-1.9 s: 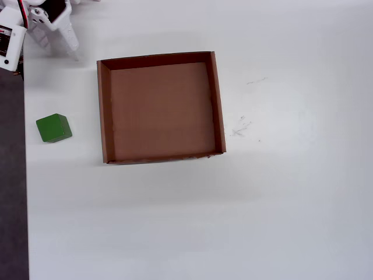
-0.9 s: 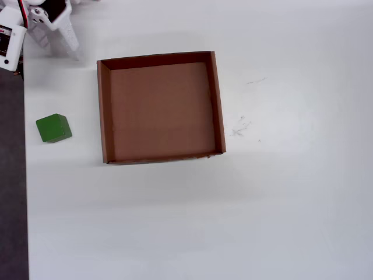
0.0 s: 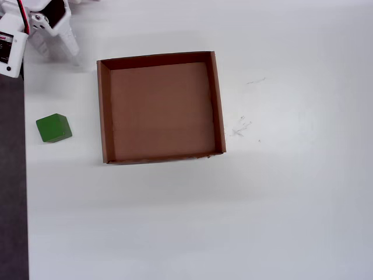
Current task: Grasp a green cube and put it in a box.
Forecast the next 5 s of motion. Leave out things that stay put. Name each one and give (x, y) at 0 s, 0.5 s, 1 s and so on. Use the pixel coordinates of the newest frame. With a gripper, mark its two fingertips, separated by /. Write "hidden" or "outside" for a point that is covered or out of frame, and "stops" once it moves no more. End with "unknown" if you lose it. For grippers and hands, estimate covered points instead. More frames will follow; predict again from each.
green cube: (54, 128) (54, 128) (54, 128) (54, 128) (54, 128) (55, 126) (55, 125) (55, 123) (52, 111) hidden hidden
white robot gripper: (79, 65)/(50, 60) (55, 78)/(28, 79) (52, 101)/(26, 105) (67, 114)/(39, 122) (72, 126)/(44, 136) (73, 127)/(45, 137) (73, 125)/(46, 135) (73, 123)/(46, 133) (72, 107)/(43, 120) (120, 82)/(96, 100) (142, 79)/(118, 100)

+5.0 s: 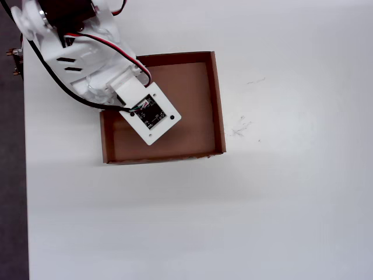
green cube: hidden (135, 92) (135, 90) (131, 85) stops
white robot gripper: (142, 79)/(118, 100) (149, 83)/(128, 104) (149, 83)/(124, 105) (146, 76)/(119, 97) (119, 69)/(92, 79) (92, 61)/(64, 61) (81, 61)/(52, 56) stops

